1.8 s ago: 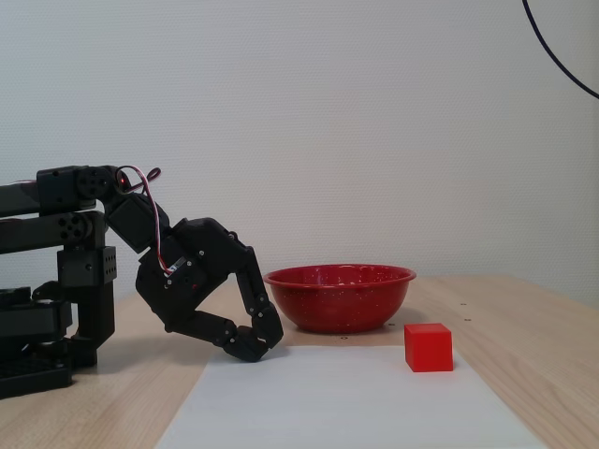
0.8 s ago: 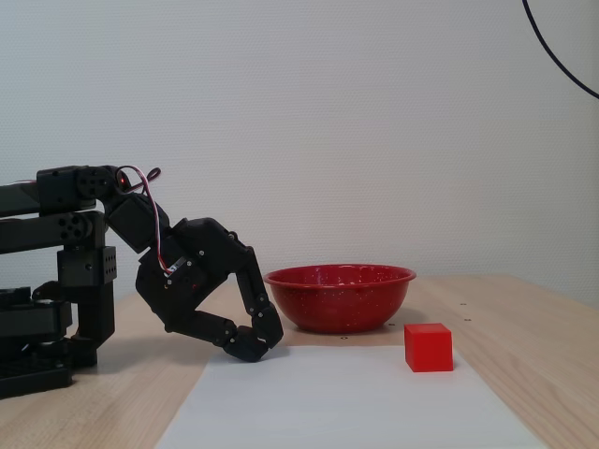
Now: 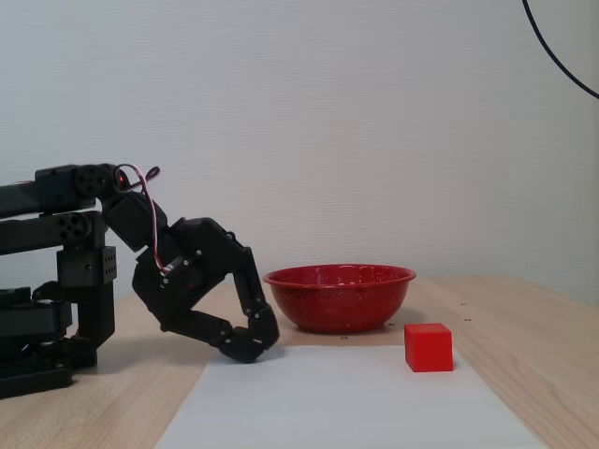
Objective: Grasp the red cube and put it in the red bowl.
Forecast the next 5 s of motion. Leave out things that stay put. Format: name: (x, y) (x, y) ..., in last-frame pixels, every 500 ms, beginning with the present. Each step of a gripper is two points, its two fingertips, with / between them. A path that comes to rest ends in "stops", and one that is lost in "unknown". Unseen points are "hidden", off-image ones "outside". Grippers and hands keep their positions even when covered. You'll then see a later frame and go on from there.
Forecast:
red cube: (429, 347) (429, 347) (429, 347) (429, 347) (429, 347) (429, 347) (429, 347) (429, 347) (428, 346) (421, 344) (404, 329)
black robot gripper: (256, 359)/(268, 348) (222, 352)/(235, 342) (245, 322)/(261, 314) (278, 297)/(298, 290) (337, 297)/(362, 291) (361, 317)/(430, 298) (384, 337)/(453, 314) (402, 355)/(471, 330) (403, 366)/(464, 346) (399, 365)/(450, 354) (380, 348)/(432, 340)

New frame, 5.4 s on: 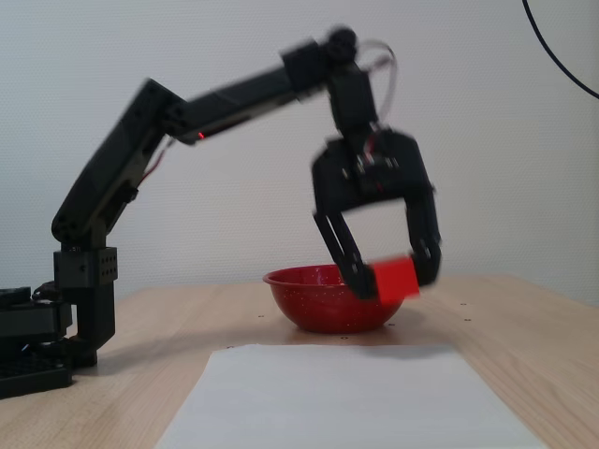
red cube: (395, 280) (356, 251) (337, 231) (326, 228) hidden hidden hidden hidden hidden hidden hidden
black robot gripper: (371, 297)/(422, 285) (334, 270)/(381, 257) (318, 251)/(358, 236) (309, 247)/(342, 231) (308, 251)/(335, 236) (315, 243)/(334, 232) (326, 224)/(338, 218) (324, 237)/(335, 229) (323, 249)/(333, 240) (325, 267)/(332, 256) (318, 292)/(325, 280)

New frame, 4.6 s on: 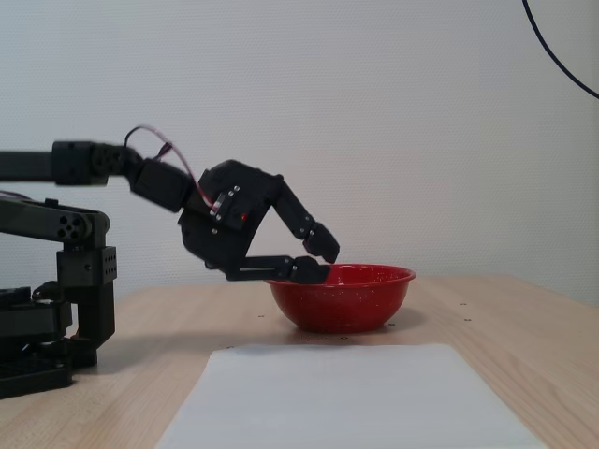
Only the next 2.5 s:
black robot gripper: (328, 275)/(334, 263) (315, 296)/(322, 284) (274, 347)/(284, 335) (262, 359)/(274, 348) stops

